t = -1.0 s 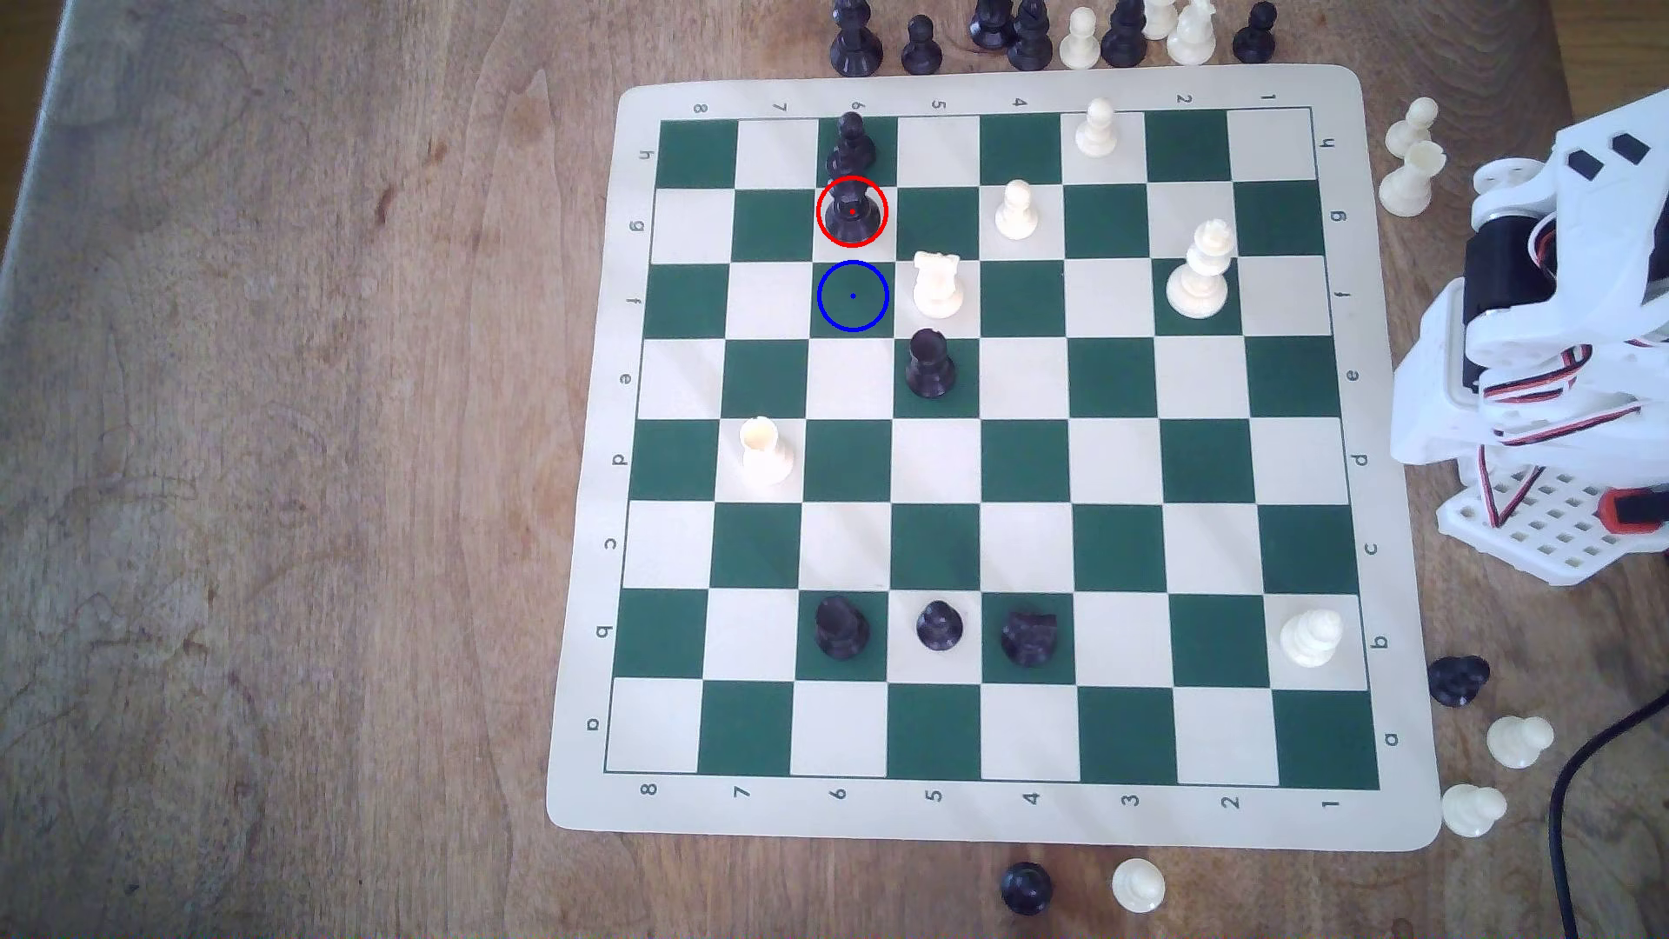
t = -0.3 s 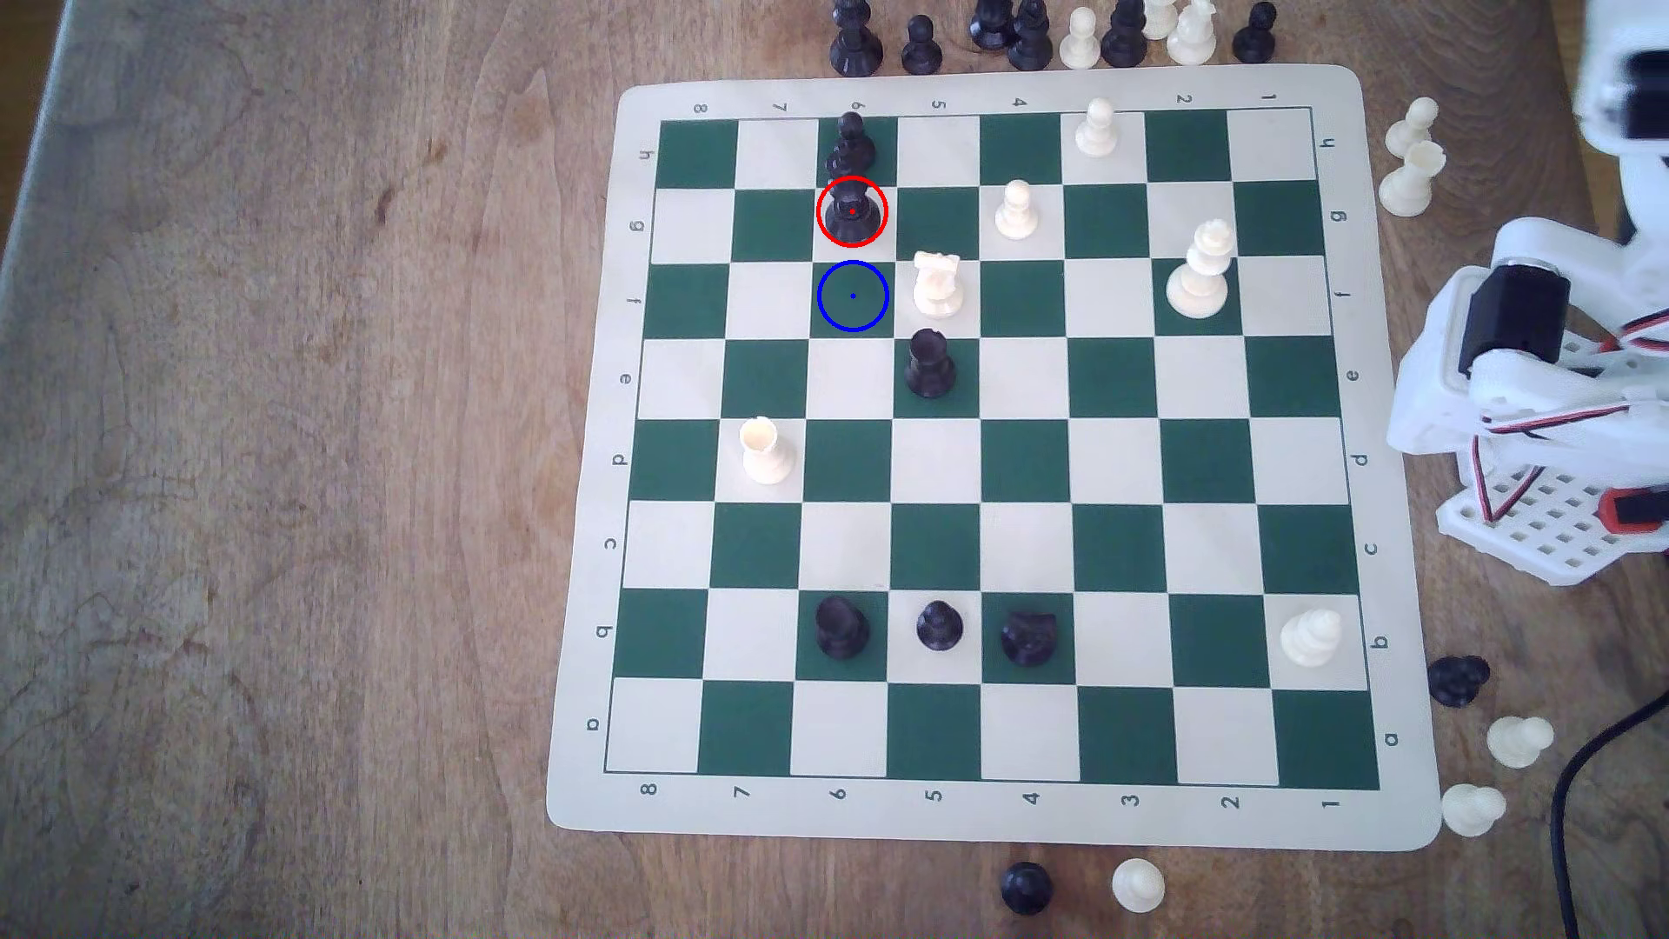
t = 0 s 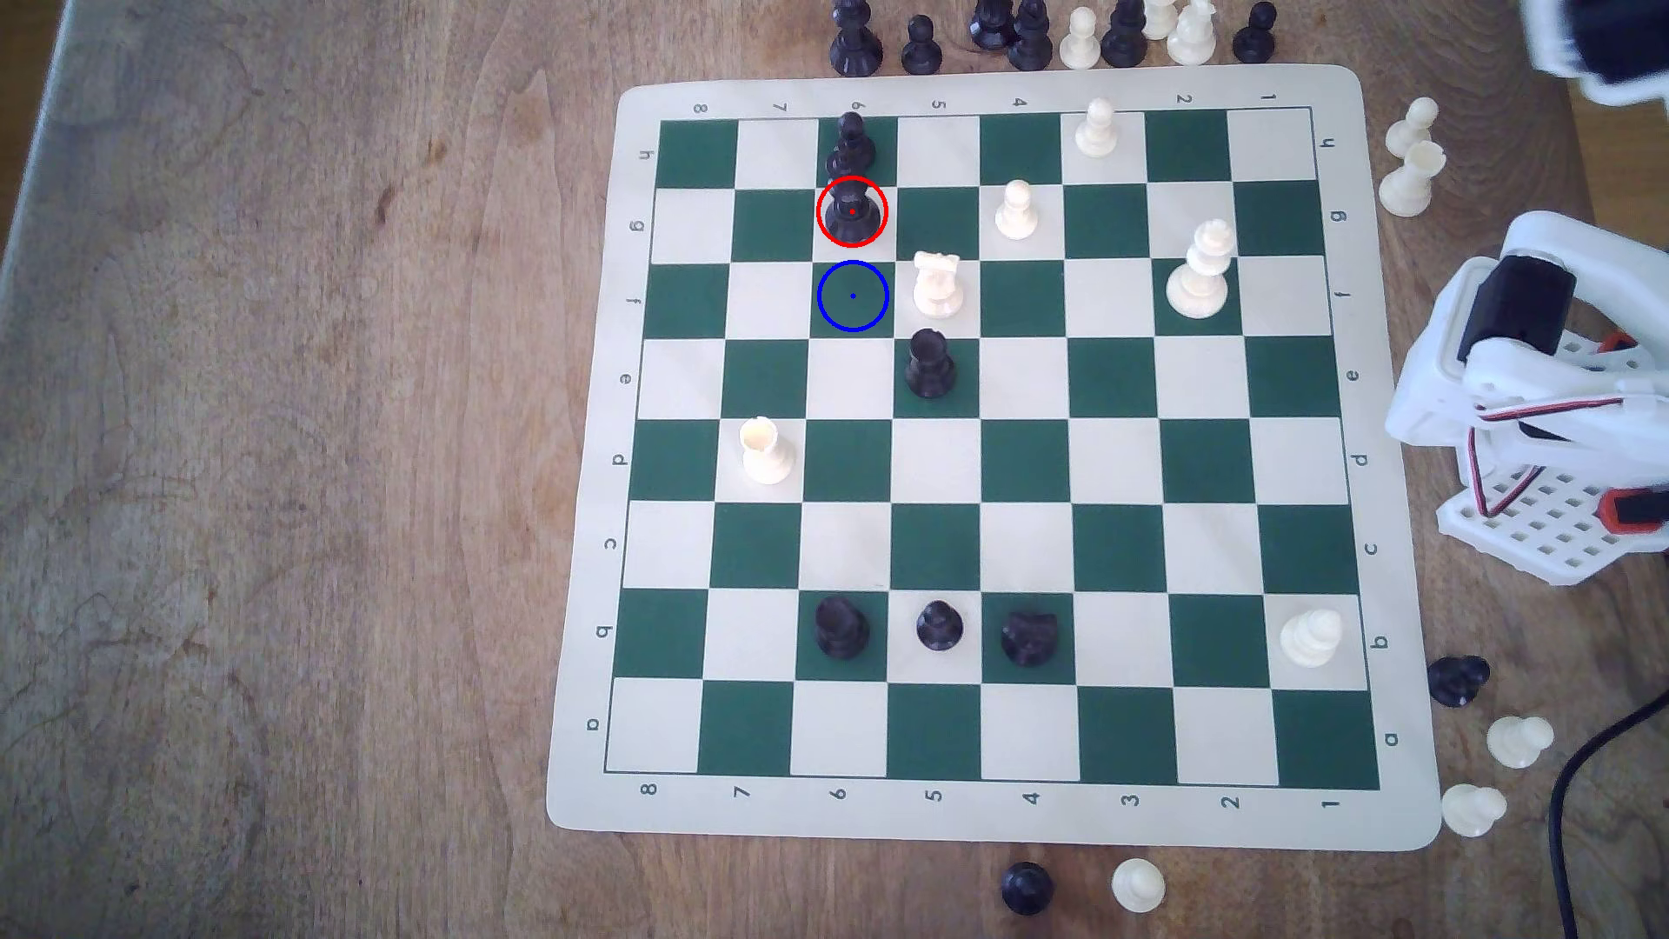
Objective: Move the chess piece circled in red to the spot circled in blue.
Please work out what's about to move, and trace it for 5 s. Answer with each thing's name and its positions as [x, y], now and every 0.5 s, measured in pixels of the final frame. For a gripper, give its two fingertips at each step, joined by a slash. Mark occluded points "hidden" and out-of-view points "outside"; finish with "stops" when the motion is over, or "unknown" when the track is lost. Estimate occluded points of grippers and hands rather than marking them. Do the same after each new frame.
black chess piece: [850, 203] [850, 203] [850, 203] [850, 203] [850, 203] [850, 203] [850, 203] [853, 206] [808, 180] [819, 258] [850, 276]
gripper: outside outside [887, 35]/[884, 40] [863, 84]/[837, 127] [838, 107]/[812, 147] [838, 144]/[816, 179] [837, 166]/[825, 187] [837, 166]/[829, 181] [797, 140]/[790, 155] [800, 222]/[794, 238] [819, 228]/[813, 243]

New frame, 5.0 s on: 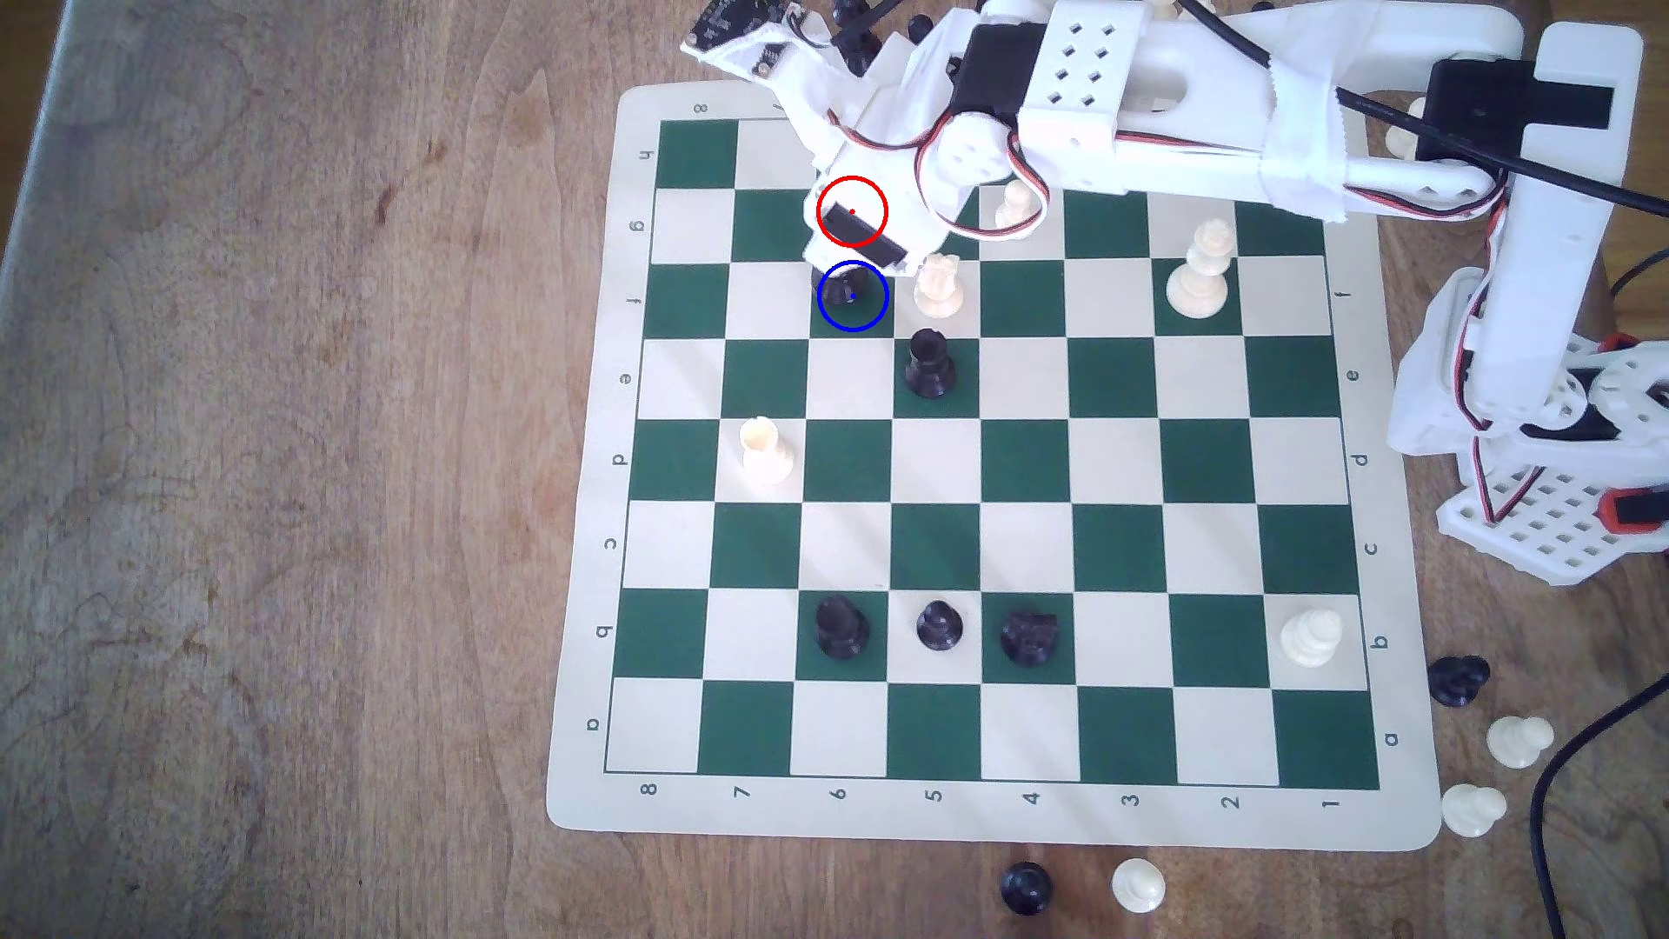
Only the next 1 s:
gripper: [819, 228]/[813, 243] [826, 240]/[818, 261] [854, 267]/[836, 324]

